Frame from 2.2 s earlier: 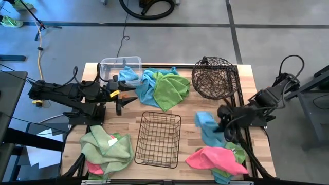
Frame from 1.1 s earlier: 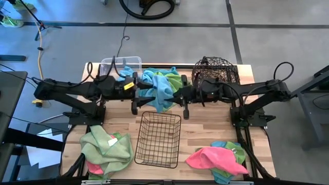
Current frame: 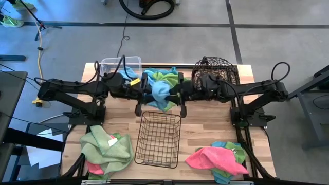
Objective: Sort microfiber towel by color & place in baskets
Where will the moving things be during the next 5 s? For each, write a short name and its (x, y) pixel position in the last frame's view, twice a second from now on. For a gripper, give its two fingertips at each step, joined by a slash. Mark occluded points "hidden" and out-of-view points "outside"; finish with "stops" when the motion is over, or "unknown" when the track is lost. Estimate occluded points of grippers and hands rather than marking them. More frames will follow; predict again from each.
blue microfiber towel: (160, 94) (145, 78) (120, 63) (121, 69) (121, 75) stops
robot's left gripper: (163, 95)/(163, 96) (146, 79)/(146, 79) (121, 61)/(121, 61) (125, 66)/(125, 66) (123, 75)/(126, 75) (123, 66)/(130, 67) (126, 52)/(133, 53) (149, 63)/(153, 69) (151, 79)/(152, 88) (138, 85)/(138, 92) (133, 85)/(131, 94)
robot's right gripper: (161, 98)/(161, 96) (171, 96)/(172, 87) (182, 89)/(185, 82) (187, 88)/(190, 81) (187, 89)/(190, 82) (188, 89)/(190, 82) (188, 89)/(190, 82) (190, 88)/(193, 81) (193, 87)/(196, 80) (189, 85)/(192, 79) (173, 82)/(177, 77)

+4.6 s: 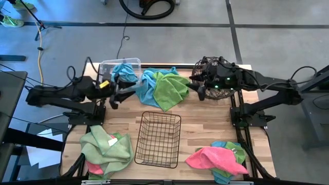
green microfiber towel: (170, 90) (170, 90) (170, 90) (170, 90) (171, 90) (171, 86) (186, 77) (208, 70) (222, 74) (218, 80) (216, 85)
robot's left gripper: (136, 84)/(135, 91) (133, 85)/(131, 94) (133, 84)/(133, 93) (133, 84)/(133, 92) (133, 82)/(133, 89) (132, 81)/(132, 88) (127, 79)/(128, 86) (133, 81)/(134, 89) (133, 77)/(134, 85) (130, 73)/(131, 81) (130, 73)/(131, 81)
robot's right gripper: (185, 85)/(188, 78) (171, 81)/(176, 77) (168, 79)/(174, 76) (165, 83)/(171, 80) (168, 86)/(172, 84) (170, 82)/(171, 82) (182, 66)/(182, 66) (217, 57)/(217, 57) (229, 61)/(229, 61) (217, 71)/(217, 71) (217, 79)/(218, 79)

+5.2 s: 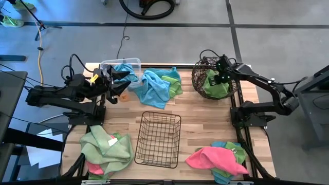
pink microfiber towel: (216, 160) (216, 160) (216, 160) (216, 160) (216, 160) (216, 160) (216, 160) (216, 160) (216, 160) (215, 160) (211, 150)
robot's left gripper: (130, 73)/(131, 81) (130, 73)/(131, 81) (131, 73)/(131, 82) (131, 74)/(131, 83) (136, 86)/(134, 95) (136, 87)/(134, 96) (135, 83)/(134, 91) (135, 82)/(134, 90) (135, 82)/(133, 90) (135, 82)/(133, 90) (131, 80)/(130, 89)
robot's right gripper: (215, 81)/(219, 80) (215, 81)/(222, 78) (209, 77)/(216, 75) (188, 81)/(190, 76) (184, 90)/(184, 82) (184, 92)/(185, 83) (191, 111)/(189, 103) (208, 147)/(210, 139) (213, 159)/(219, 150) (213, 157)/(217, 150) (214, 147)/(214, 147)

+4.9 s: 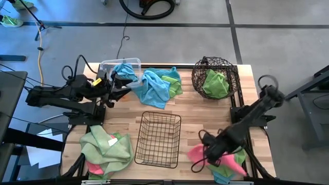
pink microfiber towel: (214, 157) (198, 125) (175, 127) (162, 136) (159, 143) stops
robot's left gripper: (133, 81)/(131, 89) (126, 74)/(124, 83) (124, 72)/(123, 81) (125, 74)/(122, 82) (125, 84)/(121, 94) (127, 85)/(123, 95) (127, 86)/(123, 96) (130, 92)/(126, 101) (132, 91)/(128, 100) (144, 83)/(146, 90) (153, 77)/(158, 83)
robot's right gripper: (214, 151)/(214, 151) (207, 123)/(207, 123) (178, 120)/(178, 120) (162, 132)/(162, 132) (157, 140)/(157, 140) (159, 142)/(160, 138) (167, 141)/(167, 130) (178, 133)/(178, 124) (197, 120)/(199, 111) (193, 118)/(195, 111) (187, 111)/(189, 104)

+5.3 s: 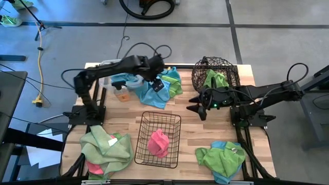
blue microfiber towel: (153, 89) (153, 89) (153, 90) (153, 88) (153, 76) (152, 79) (149, 92) (144, 91) (134, 77) (128, 70) (122, 63)
robot's left gripper: (154, 78)/(159, 84) (151, 81)/(154, 88) (153, 81)/(156, 87) (154, 83)/(154, 83) (151, 67)/(151, 67) (143, 72)/(143, 72) (140, 84)/(140, 84) (139, 84)/(139, 84) (125, 57)/(125, 57) (116, 39)/(116, 39) (114, 51)/(114, 51)
robot's right gripper: (187, 107)/(189, 101) (186, 102)/(189, 96) (185, 101)/(189, 96) (183, 103)/(186, 98) (181, 97)/(182, 90) (181, 91)/(182, 84) stops

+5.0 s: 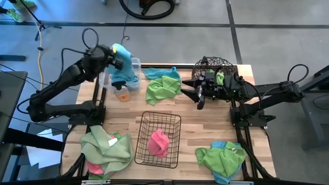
blue microfiber towel: (122, 63) (125, 68) (119, 71) (121, 73) stops
robot's left gripper: (114, 51)/(114, 51) (117, 68)/(117, 68) (107, 65)/(107, 65) (118, 64)/(118, 64) (122, 72)/(122, 72) (123, 77)/(123, 77) (125, 79)/(125, 79) (125, 78)/(129, 78) (123, 72)/(129, 71) (123, 57)/(128, 57) (132, 59)/(133, 64)

